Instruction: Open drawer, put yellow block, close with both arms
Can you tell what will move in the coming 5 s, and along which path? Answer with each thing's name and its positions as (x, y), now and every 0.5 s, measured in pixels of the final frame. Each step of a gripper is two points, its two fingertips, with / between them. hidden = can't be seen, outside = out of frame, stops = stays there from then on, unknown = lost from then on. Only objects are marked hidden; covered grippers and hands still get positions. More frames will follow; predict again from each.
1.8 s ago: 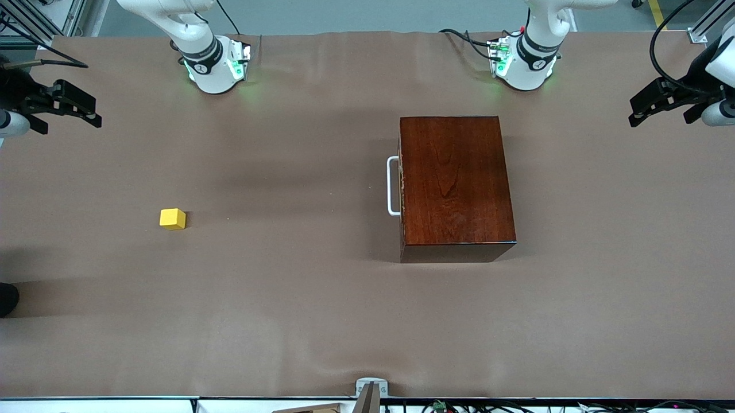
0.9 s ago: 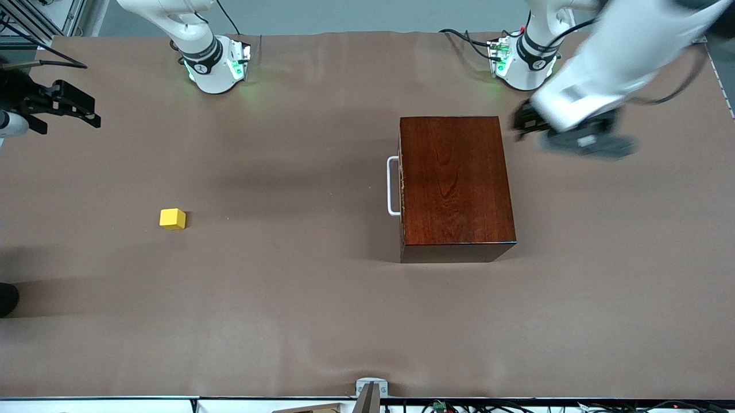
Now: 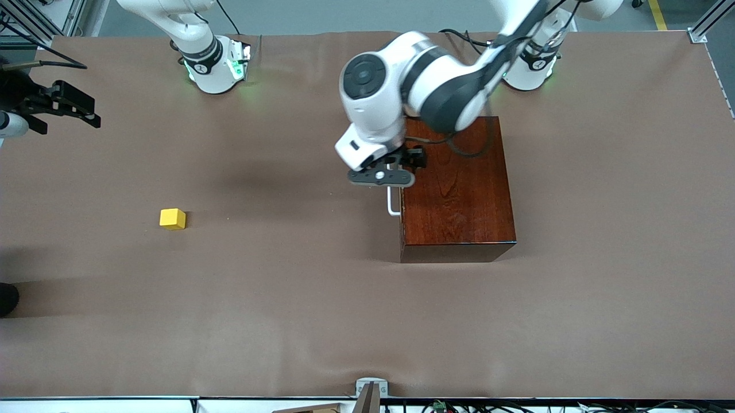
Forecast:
wooden drawer with white handle: (446, 187) (446, 187) (445, 187) (438, 187) (425, 187) (412, 187) (404, 187) stops
robot's left gripper: (376, 169)/(412, 170) (358, 173)/(390, 170) (364, 178)/(393, 175) (354, 183)/(384, 176) (335, 180)/(366, 174) (331, 181)/(362, 173) (318, 179)/(349, 172) (318, 175)/(349, 166) (369, 160)/(409, 144) (524, 148)/(574, 137) (590, 145)/(640, 132)
robot's right gripper: (49, 129)/(98, 123) (49, 129)/(98, 123) (49, 129)/(98, 123) (49, 129)/(98, 123) (47, 129)/(96, 123) (48, 129)/(96, 123) (48, 129)/(96, 123) (48, 129)/(96, 123) (43, 129)/(91, 124) (49, 146)/(94, 143) (60, 179)/(102, 178)

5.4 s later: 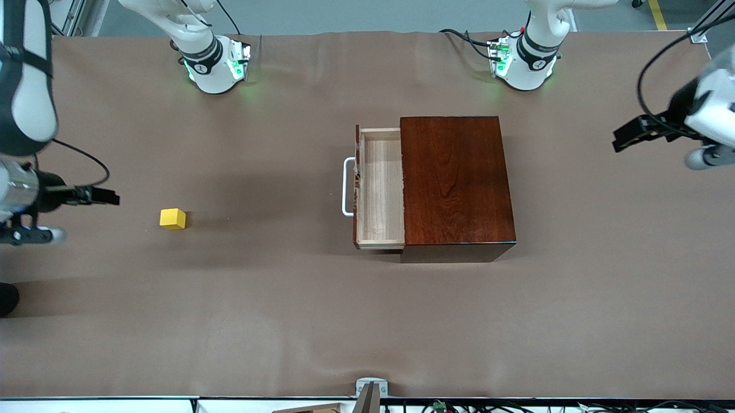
yellow block: (172, 219) (172, 219) (172, 219) (172, 219) (174, 216) (176, 213) (177, 205) (204, 200) (259, 184) (318, 165) (366, 153)
robot's right gripper: (78, 201)/(117, 201) (121, 218)/(154, 218) (144, 218)/(174, 218) (154, 217)/(183, 218) (164, 219)/(180, 219) (165, 214)/(182, 213) (162, 204)/(181, 204) (190, 200)/(210, 201) (252, 186)/(273, 188) (310, 162)/(329, 171) (364, 152)/(375, 168)

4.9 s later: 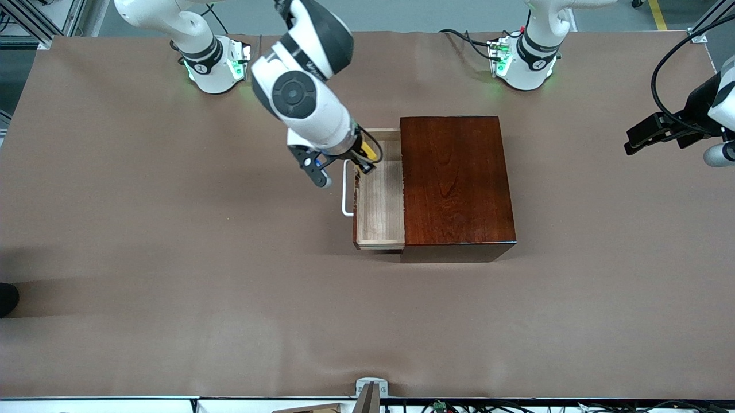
yellow block: (365, 150) (370, 163) (375, 175) (375, 181) (374, 182) (374, 182) (374, 182) (374, 182) (374, 182) (374, 182) hidden
wooden drawer with white handle: (401, 187) (401, 187) (401, 187) (401, 187) (401, 187) (401, 187) (401, 187) (401, 187) (401, 187) (413, 187) (440, 187)
robot's left gripper: (629, 151)/(678, 144) (629, 151)/(678, 144) (629, 151)/(678, 144) (629, 151)/(678, 144) (585, 142)/(636, 141) (467, 142)/(512, 138) (357, 157)/(394, 143) (307, 186)/(333, 166) (303, 198)/(323, 177) (324, 204)/(341, 181) (370, 208)/(384, 181)
robot's right gripper: (355, 151)/(368, 166) (375, 161)/(381, 179) (371, 171)/(376, 189) (371, 167)/(381, 194) (363, 155)/(375, 187) (312, 164)/(328, 200) (238, 164)/(262, 197) (166, 149)/(199, 176) (91, 138)/(136, 152) (58, 148)/(103, 145) (59, 139)/(104, 134)

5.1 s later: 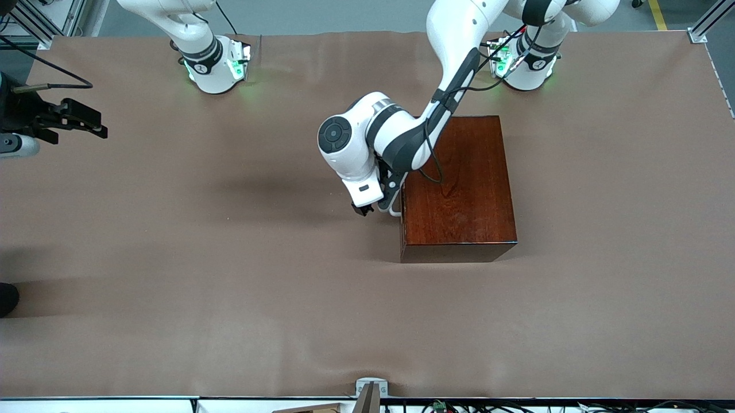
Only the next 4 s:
robot's left gripper: (371, 208)/(385, 181) (359, 203)/(375, 175) (438, 171)/(469, 143) (550, 168)/(594, 154) (613, 143)/(661, 141) (629, 127)/(680, 126) (628, 128)/(681, 128) (622, 128)/(673, 125) (621, 127)/(672, 125)

